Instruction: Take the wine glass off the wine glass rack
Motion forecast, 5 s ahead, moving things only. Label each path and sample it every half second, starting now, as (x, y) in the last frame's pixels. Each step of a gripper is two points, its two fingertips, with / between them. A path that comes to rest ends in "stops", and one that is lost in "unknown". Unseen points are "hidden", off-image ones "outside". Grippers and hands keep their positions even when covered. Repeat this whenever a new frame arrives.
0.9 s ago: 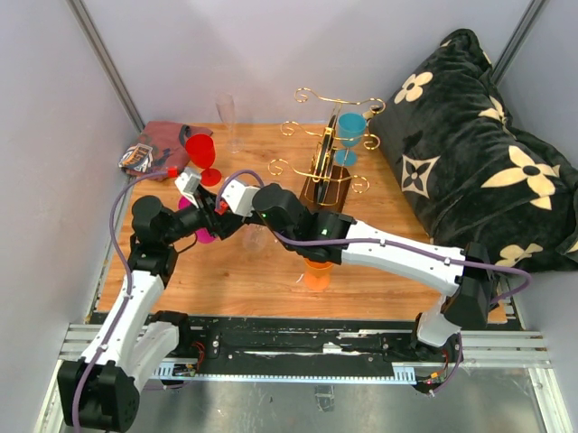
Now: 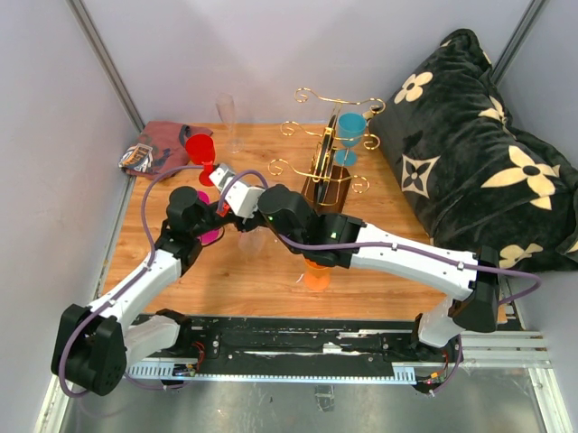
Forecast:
clear wine glass: (252, 228) (258, 228) (255, 204) (253, 196) (253, 200) (252, 203) (247, 199) (246, 192) (246, 192) (247, 193) (250, 196)
robot's left gripper: (269, 205)/(274, 210) (274, 208)/(275, 209) (266, 187)/(267, 187) (260, 176)/(261, 176) (255, 183)/(255, 182) (254, 184)/(254, 183) (249, 187)/(249, 181) (243, 187)/(246, 176) (243, 192)/(246, 186) (245, 188)/(246, 183) (246, 185)/(246, 182)
robot's right gripper: (265, 193)/(265, 192) (264, 196)/(270, 185) (298, 214)/(318, 183) (291, 235)/(301, 216) (277, 240)/(284, 224) (263, 234)/(270, 220) (262, 214)/(262, 213) (270, 191)/(270, 190) (280, 191)/(280, 190) (280, 194)/(280, 194) (278, 213)/(279, 213)

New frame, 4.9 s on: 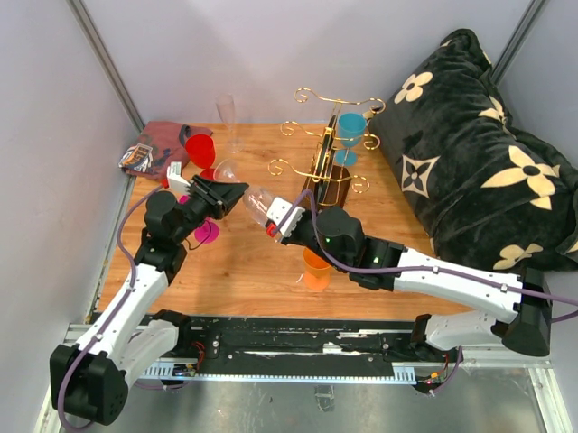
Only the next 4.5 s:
clear wine glass: (250, 197) (249, 194) (251, 196) (252, 195) (252, 189) (255, 197) (259, 224) (261, 235) (257, 235) (256, 236)
robot's left gripper: (247, 187)/(248, 184) (246, 182)/(246, 180) (249, 187)/(249, 185) (250, 194)/(250, 184) (242, 198)/(246, 185) (205, 194)/(217, 184) (191, 197)/(206, 186) (189, 197)/(204, 186) (189, 197)/(206, 185) (189, 185)/(213, 174)
robot's right gripper: (280, 209)/(281, 208) (271, 220)/(275, 213) (278, 205)/(279, 203) (278, 199)/(280, 197) (277, 192)/(278, 190) (272, 189)/(274, 188) (267, 209)/(268, 207) (270, 228)/(275, 220) (268, 222)/(279, 205) (298, 181)/(326, 166)

